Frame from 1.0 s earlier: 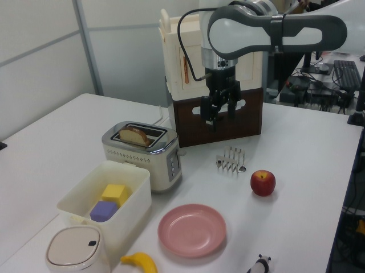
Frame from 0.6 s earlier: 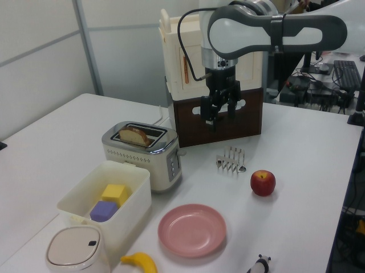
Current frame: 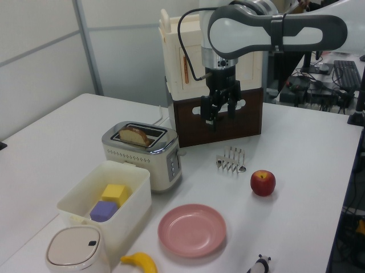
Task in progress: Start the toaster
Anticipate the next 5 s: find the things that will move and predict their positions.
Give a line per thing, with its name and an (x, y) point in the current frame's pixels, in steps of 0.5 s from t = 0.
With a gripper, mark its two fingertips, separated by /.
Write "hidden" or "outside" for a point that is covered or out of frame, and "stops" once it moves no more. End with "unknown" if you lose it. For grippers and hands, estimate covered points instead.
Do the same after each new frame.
slice of bread: (134, 140) (134, 140) (134, 140) (134, 140) (134, 140) (134, 140) (134, 140) (134, 140) (135, 147) (136, 149) (132, 140)
gripper: (231, 118)/(213, 130) (231, 118)/(213, 130) (231, 118)/(213, 130) (231, 116)/(213, 128) (230, 116)/(214, 127) (206, 122)/(206, 123) (190, 131)/(190, 131) (186, 145)/(186, 146) (183, 158)/(183, 158) (182, 162)/(182, 163) (178, 147)/(178, 147)

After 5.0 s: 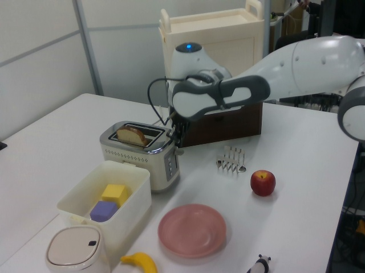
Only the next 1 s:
gripper: (178, 146)/(178, 146) (189, 138)/(187, 140) (224, 111)/(209, 123)

